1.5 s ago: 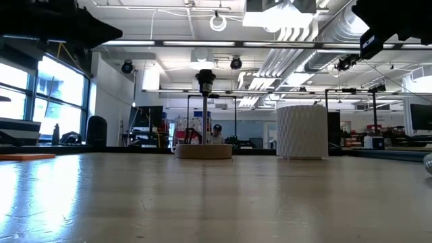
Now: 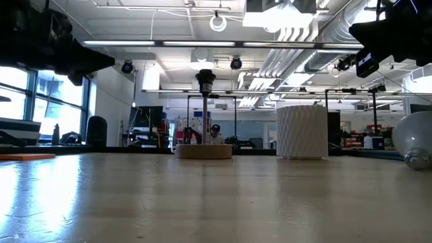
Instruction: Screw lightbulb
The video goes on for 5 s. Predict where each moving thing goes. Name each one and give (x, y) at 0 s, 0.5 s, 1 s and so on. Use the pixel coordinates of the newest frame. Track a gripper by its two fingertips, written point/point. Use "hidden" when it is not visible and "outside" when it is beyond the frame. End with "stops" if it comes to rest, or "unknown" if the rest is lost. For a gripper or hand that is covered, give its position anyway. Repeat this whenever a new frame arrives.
white lightbulb: (416, 138) (371, 140) (342, 141) (329, 141) (324, 141) (324, 140) (357, 136) (397, 149) (430, 163) hidden (429, 160)
robot's left gripper: (114, 63)/(114, 63) (106, 56)/(106, 56) (106, 59)/(106, 59) (106, 59)/(106, 59) (104, 50)/(104, 50) (104, 50)/(104, 50) (98, 46)/(98, 46) stops
robot's right gripper: (351, 30)/(350, 32) (356, 45)/(354, 46) (357, 65)/(356, 66) (358, 65)/(356, 66) (365, 44)/(364, 45) stops

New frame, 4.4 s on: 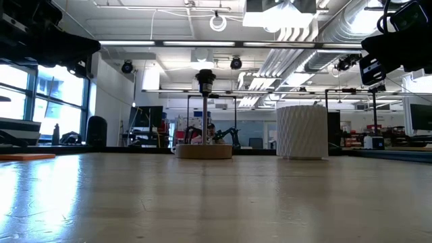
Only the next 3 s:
white lightbulb: hidden hidden (424, 150) (405, 139) (372, 140) (348, 141) (340, 142)

